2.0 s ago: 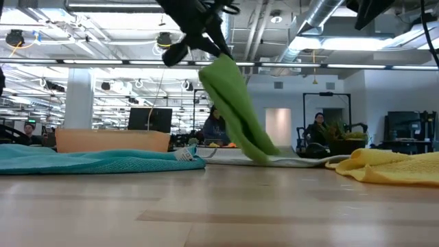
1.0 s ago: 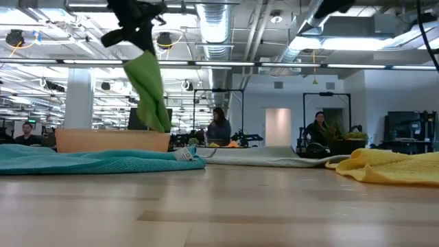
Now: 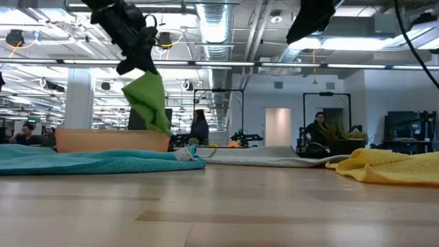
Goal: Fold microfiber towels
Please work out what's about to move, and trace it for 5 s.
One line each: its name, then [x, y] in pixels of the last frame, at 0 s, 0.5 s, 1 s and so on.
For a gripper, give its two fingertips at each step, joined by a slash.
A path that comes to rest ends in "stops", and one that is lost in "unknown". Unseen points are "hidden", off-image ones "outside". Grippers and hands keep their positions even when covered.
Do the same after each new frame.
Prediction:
green microfiber towel: [148, 102] [137, 114] [125, 126] [118, 130] [111, 134] hidden hidden hidden hidden hidden hidden
robot's left gripper: [156, 75]/[156, 75] [131, 93]/[131, 93] [126, 116]/[126, 116] [115, 122]/[115, 122] [111, 126]/[111, 126] [106, 124]/[110, 126] [128, 74]/[134, 72] [119, 30]/[127, 22] [25, 25]/[27, 18] outside outside
robot's right gripper: [288, 40]/[289, 44] [288, 41]/[289, 45] [288, 45]/[290, 48] [288, 45]/[290, 48] [288, 45]/[290, 48] [288, 45]/[290, 48] [304, 22]/[302, 27] [307, 21]/[296, 26] [238, 41]/[229, 46] [177, 104]/[168, 104] [144, 138]/[136, 138]

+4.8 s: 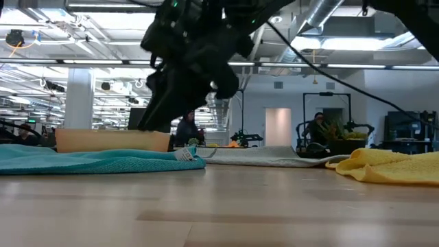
teal microfiber towel: [91, 161] [91, 161] [95, 162] [107, 163] [122, 166] [128, 167] [130, 166] [131, 166] [134, 165] stops
robot's left gripper: outside outside outside outside outside outside outside [24, 20]/[23, 7] outside outside outside
robot's right gripper: [150, 125]/[141, 125] [148, 149]/[137, 149] [158, 166]/[146, 165] [191, 167]/[176, 169] [242, 161]/[223, 167] [289, 160]/[267, 167] [277, 166]/[265, 167] [282, 162]/[281, 162] [271, 143]/[271, 143] [263, 143]/[262, 143] [262, 144]/[261, 144]

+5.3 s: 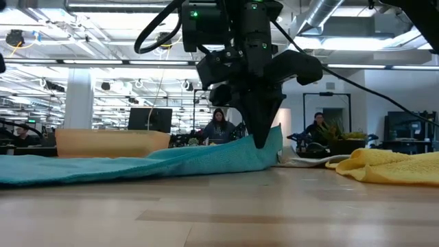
teal microfiber towel: [134, 164] [134, 164] [134, 164] [133, 165] [133, 166] [131, 163] [123, 142] [115, 121] [115, 111] [118, 104] [129, 106]
robot's left gripper: outside outside outside outside outside outside outside outside [27, 45]/[27, 45] outside outside
robot's right gripper: [261, 144]/[261, 144] [261, 144]/[261, 144] [261, 144]/[260, 144] [264, 144]/[262, 144] [271, 143]/[264, 144] [278, 144]/[271, 145] [289, 142]/[288, 143] [264, 100]/[263, 100] [249, 88]/[249, 88] [289, 81]/[289, 82] [310, 75]/[310, 75]

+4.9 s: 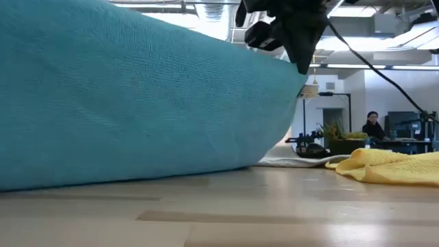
teal microfiber towel: [129, 101] [131, 126] [125, 143] [111, 147] [112, 152] [119, 166] [120, 169] stops
robot's right gripper: [305, 73]/[304, 73] [289, 89]/[288, 89] [240, 101]/[239, 101] [229, 133]/[228, 133] [229, 134]/[228, 134] [230, 134]/[227, 134] [235, 131]/[229, 130] [260, 68]/[251, 72] [266, 35]/[255, 42] [265, 34]/[253, 41] [285, 64]/[272, 70]

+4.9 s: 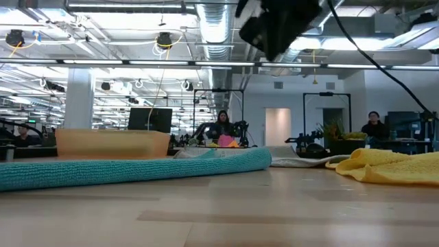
teal microfiber towel: [120, 169] [120, 169] [120, 169] [120, 169] [120, 169] [120, 169] [120, 169] [120, 169] [119, 167] [111, 155] [127, 149]
robot's left gripper: outside outside outside outside outside outside outside outside outside outside [130, 103]/[130, 103]
robot's right gripper: [284, 49]/[271, 58] [275, 98]/[261, 100] [272, 98]/[253, 99] [273, 146]/[246, 142] [282, 112]/[257, 113] [280, 89]/[255, 93] [279, 87]/[254, 91] [281, 89]/[256, 93] [291, 71]/[268, 78] [297, 23]/[277, 37] [314, 17]/[293, 31]

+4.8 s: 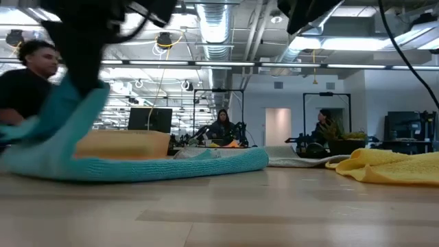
teal microfiber towel: [106, 148] [158, 149] [191, 151] [196, 152] [201, 153] [204, 158] stops
robot's left gripper: [87, 100]/[87, 100] [175, 99]/[175, 99] [221, 101]/[222, 101] [223, 103]/[223, 103] [222, 113]/[226, 113] [215, 97]/[221, 96] [157, 101]/[160, 102] [126, 113]/[130, 111] [110, 138]/[121, 131] [119, 153]/[136, 144] [118, 167]/[136, 159]
robot's right gripper: [310, 20]/[290, 33] [330, 24]/[308, 37] [335, 18]/[313, 33] [336, 19]/[314, 34] [336, 19]/[314, 34] [337, 20]/[315, 34] [340, 22]/[318, 36] [343, 23]/[321, 38] [318, 20]/[298, 30] [317, 28]/[298, 36] [317, 28]/[298, 36]

